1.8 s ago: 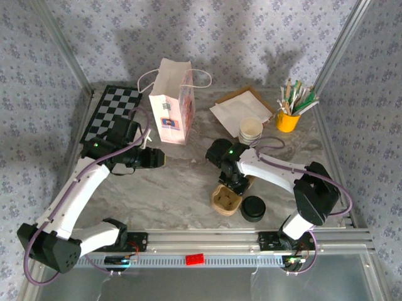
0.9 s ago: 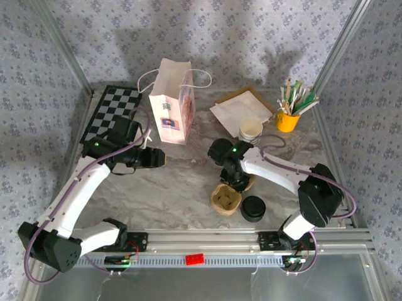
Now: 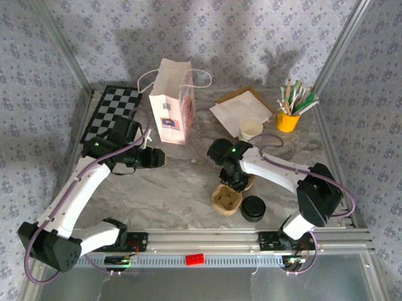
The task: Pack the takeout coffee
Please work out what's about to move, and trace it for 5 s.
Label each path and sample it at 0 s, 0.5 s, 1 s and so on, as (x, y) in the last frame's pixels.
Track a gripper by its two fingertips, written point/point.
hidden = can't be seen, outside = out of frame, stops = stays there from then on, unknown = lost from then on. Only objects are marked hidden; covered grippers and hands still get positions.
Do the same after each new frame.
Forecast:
pink and white paper bag: (173, 102) (173, 102) (173, 102) (173, 102) (173, 102) (173, 102) (173, 102) (173, 102) (174, 107) (175, 119) (173, 143)
brown pulp cup carrier: (234, 187) (235, 184) (234, 186) (234, 187) (237, 185) (238, 181) (236, 174) (234, 166) (234, 165) (233, 166) (232, 170)
robot's left gripper: (151, 161)/(163, 161) (151, 161)/(163, 161) (150, 161)/(162, 160) (148, 161)/(160, 159) (144, 152)/(156, 149) (132, 95)/(145, 91) (142, 79)/(154, 78) (151, 85)/(158, 84) (157, 88)/(158, 88) (156, 103)/(156, 103) (152, 134)/(152, 134)
robot's right gripper: (230, 185)/(236, 189) (232, 183)/(239, 185) (229, 188)/(237, 189) (228, 188)/(236, 189) (234, 186)/(241, 187) (233, 180)/(241, 182) (229, 169)/(236, 170) (229, 166)/(236, 167) (230, 164)/(236, 165) (228, 167)/(235, 168) (228, 170)/(235, 171)

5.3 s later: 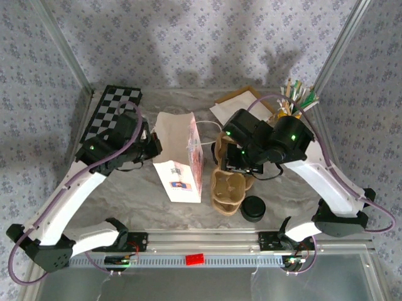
pink and white paper bag: (180, 156) (183, 158) stops
brown pulp cup carrier: (231, 167) (237, 165) (246, 161) (231, 150) (214, 142) (204, 139) (196, 136) (193, 135) (192, 136) stops
robot's left gripper: (157, 146)/(158, 146) (163, 152)/(163, 152) (168, 151)/(168, 151) (170, 152)/(170, 152) (167, 155)/(167, 155) (163, 156)/(169, 155) (167, 154)/(168, 154) (168, 151)/(168, 151) (167, 152)/(168, 151) (164, 149)/(165, 149) (168, 150)/(168, 150)
robot's right gripper: (226, 167)/(233, 169) (226, 159)/(233, 161) (242, 161)/(249, 163) (228, 150)/(234, 152) (211, 142)/(218, 144) (200, 137)/(206, 139) (194, 137)/(200, 139) (191, 134)/(196, 136) (192, 138)/(197, 139) (190, 139)/(195, 140) (189, 133)/(194, 135)

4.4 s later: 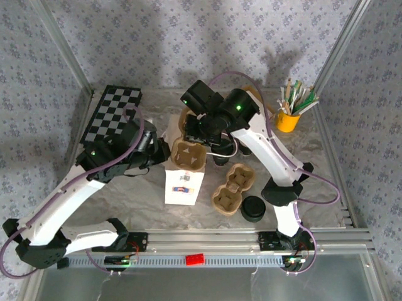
robot's left gripper: (165, 150)/(166, 149) (168, 150)/(169, 150) (168, 150)/(168, 150) (168, 150)/(168, 150) (169, 149)/(169, 149) (168, 149)/(168, 149) (166, 149)/(166, 148) (166, 150)/(166, 150) (165, 151)/(165, 151) (163, 149)/(168, 147) (163, 138)/(171, 135)
robot's right gripper: (190, 139)/(195, 140) (189, 133)/(194, 135) (189, 138)/(196, 139) (186, 138)/(197, 140) (186, 138)/(199, 140) (188, 138)/(197, 139) (187, 129)/(195, 130) (181, 123)/(189, 125) (187, 135)/(195, 136) (188, 137)/(195, 138) (186, 140)/(194, 141)

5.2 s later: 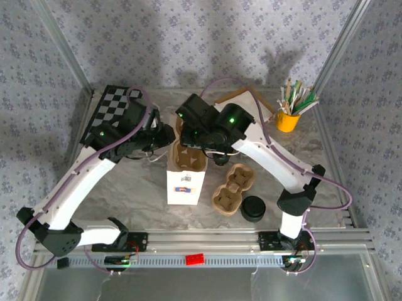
robot's left gripper: (165, 137)/(171, 135) (167, 133)/(168, 133) (167, 133)/(167, 133) (164, 133)/(169, 131) (156, 128)/(163, 125) (159, 127)/(171, 124) (158, 127)/(170, 125) (157, 125)/(173, 120) (157, 123)/(173, 116) (152, 128)/(169, 124) (155, 129)/(172, 127)
robot's right gripper: (186, 141)/(193, 142) (183, 145)/(190, 146) (184, 149)/(191, 150) (186, 149)/(193, 150) (187, 151)/(195, 152) (187, 151)/(194, 152) (187, 151)/(194, 152) (186, 152)/(192, 153) stops

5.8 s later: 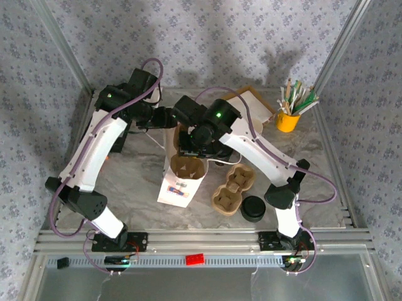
robot's left gripper: (154, 124)/(172, 123) (153, 126)/(170, 126) (153, 118)/(171, 118) (157, 115)/(174, 111) (154, 121)/(170, 114) (161, 137)/(173, 131) (160, 142)/(170, 136) (152, 141)/(161, 135) (147, 144)/(157, 136) (140, 146)/(153, 137) (149, 154)/(165, 145)
robot's right gripper: (185, 155)/(191, 156) (186, 155)/(192, 156) (185, 153)/(190, 154) (183, 155)/(188, 155) (190, 151)/(195, 152) (188, 150)/(193, 151) (187, 153)/(193, 153) (183, 152)/(194, 153) (180, 148)/(191, 149) (178, 151)/(189, 151) (177, 151)/(189, 152)

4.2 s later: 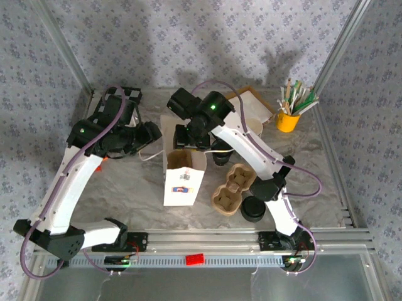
robot's left gripper: (144, 144)/(157, 136) (141, 150)/(156, 140) (148, 156)/(163, 148) (149, 156)/(158, 152) (149, 154)/(153, 152) (155, 150)/(157, 149) (156, 152)/(157, 151) (159, 155)/(159, 154) (159, 151)/(159, 150) (163, 151)/(164, 150) (153, 161)/(161, 151)
robot's right gripper: (180, 148)/(191, 149) (177, 151)/(189, 152) (177, 152)/(189, 152) (177, 152)/(189, 152) (178, 152)/(188, 151) (180, 150)/(186, 149) (181, 151)/(185, 151) (184, 152)/(188, 152) (178, 155)/(183, 154) (178, 150)/(184, 150) (174, 155)/(181, 154)

